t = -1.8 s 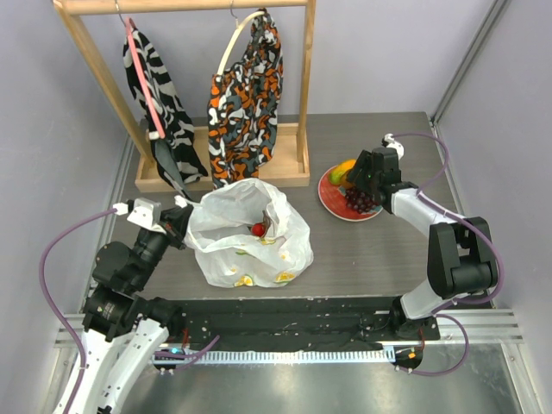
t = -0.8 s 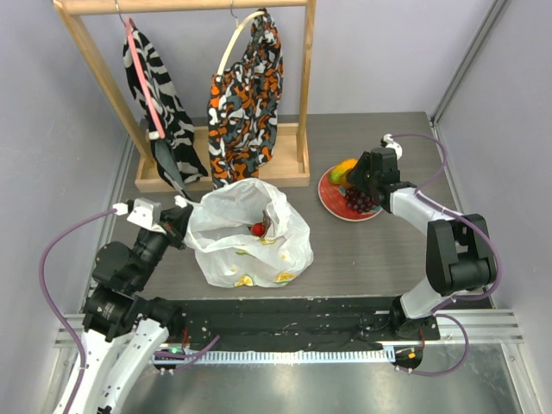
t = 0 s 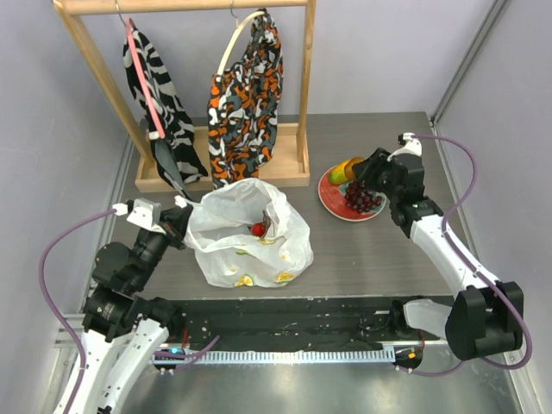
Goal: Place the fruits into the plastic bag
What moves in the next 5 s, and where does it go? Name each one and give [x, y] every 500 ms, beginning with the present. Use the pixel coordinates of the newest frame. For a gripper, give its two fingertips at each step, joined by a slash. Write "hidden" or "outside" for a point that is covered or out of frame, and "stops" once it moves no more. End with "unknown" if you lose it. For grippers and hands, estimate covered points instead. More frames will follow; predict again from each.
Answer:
round orange-brown fruit: [354, 168] [301, 172] [258, 195] [235, 214] [233, 229] [235, 235] [236, 239] hidden hidden hidden hidden
robot's right gripper: [356, 167]/[367, 171] [301, 173]/[313, 171] [237, 209]/[249, 201] [226, 204]/[238, 197] [232, 231]/[243, 224] [231, 243]/[247, 232] [223, 239]/[246, 226] [215, 218]/[235, 206] [241, 201]/[262, 190] [312, 167]/[335, 166] [356, 160]/[381, 166]

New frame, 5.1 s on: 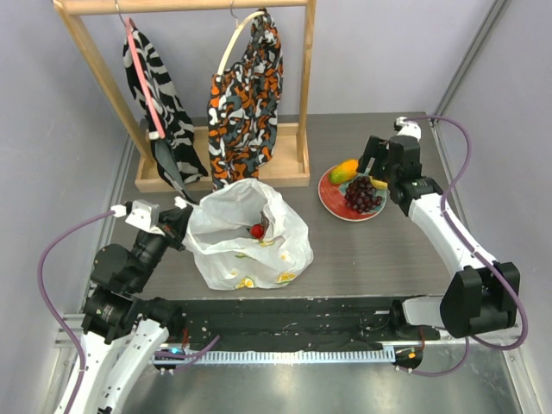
yellow pear: [381, 178] [381, 178] [381, 178] [381, 178] [381, 178] [380, 177] [386, 170] [392, 161] [370, 157] [334, 159] [307, 167]
robot's right gripper: [361, 161]/[386, 168] [371, 172]/[396, 180] [369, 169]/[395, 177] [372, 169]/[397, 178] [370, 171]/[394, 179] [369, 171]/[390, 179] [373, 165]/[395, 172] [384, 153]/[407, 161] [367, 147]/[391, 153] [319, 155]/[343, 154] [296, 164]/[320, 159]

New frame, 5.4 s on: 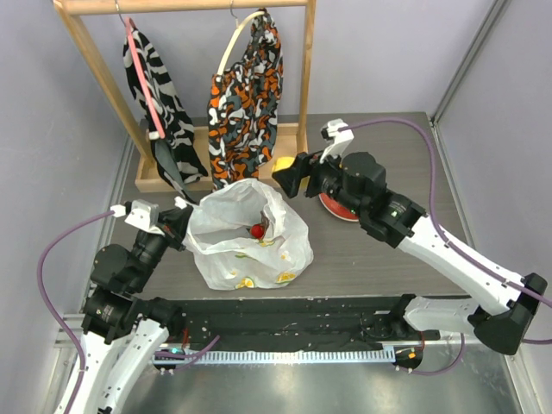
yellow pear: [289, 173] [243, 200] [236, 213] [234, 219] [233, 223] [232, 226] [231, 231] stops
robot's right gripper: [276, 174]/[300, 165] [227, 205]/[250, 190] [223, 217]/[245, 202] [221, 225]/[243, 210] [221, 229]/[242, 214] [220, 230]/[244, 214] [218, 230]/[243, 213] [214, 227]/[232, 211] [228, 212]/[245, 196] [264, 184]/[285, 173] [303, 166]/[324, 162]

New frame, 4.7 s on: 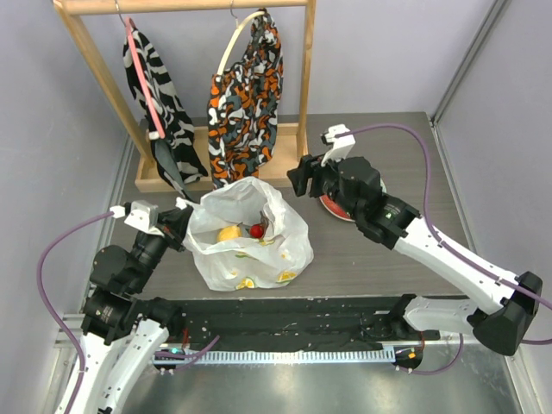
robot's right gripper: [289, 172]/[310, 165] [315, 168]/[336, 166] [334, 167]/[355, 168] [348, 179]/[375, 183] [353, 192]/[381, 195] [349, 190]/[378, 193] [348, 193]/[376, 196] [347, 191]/[374, 194] [350, 191]/[372, 194] [360, 192]/[369, 193] [370, 188]/[374, 189]

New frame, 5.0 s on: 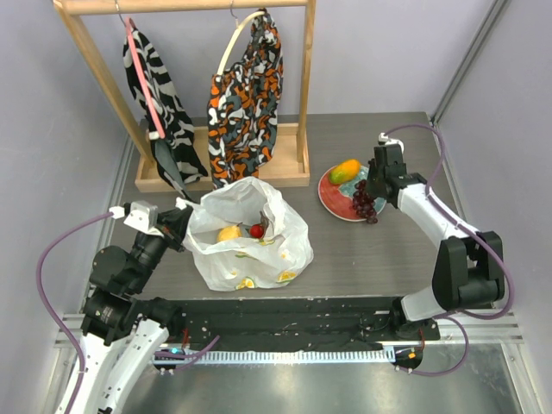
white plastic bag: [248, 235] [248, 235] [248, 235] [248, 235] [248, 235] [247, 240] [246, 242] [245, 243] [244, 244] stops
yellow pear: [229, 235] [229, 235] [229, 235] [229, 235] [229, 235] hidden hidden hidden hidden [221, 249] [221, 250]
bunch of dark red grapes: [364, 202] [366, 192] [349, 185] [279, 197] [244, 197] [233, 227] [233, 236] [232, 240] hidden hidden hidden
robot's right gripper: [369, 189]/[374, 189] [375, 180]/[380, 181] [357, 169]/[362, 169] [281, 181]/[285, 178] [240, 180]/[244, 177] [220, 215]/[224, 212] [237, 237]/[240, 234] [228, 243]/[249, 228] [214, 234]/[236, 218] [215, 230]/[232, 212] [256, 187]/[279, 176]

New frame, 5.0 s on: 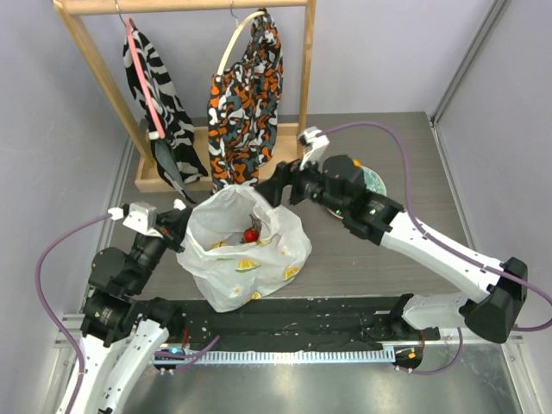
orange-green mango: [344, 172] [344, 172] [344, 172] [344, 172] [344, 172] [345, 175] [346, 177] [347, 169] [305, 176] [253, 204] [224, 230]
robot's right gripper: [256, 187]/[279, 176] [322, 150]/[348, 154] [343, 156]/[367, 168] [347, 156]/[367, 172] [348, 157]/[367, 173] [339, 167]/[358, 182] [341, 170]/[356, 181] [346, 162]/[362, 175] [300, 155]/[321, 161] [241, 190]/[264, 186] [201, 221]/[223, 210]

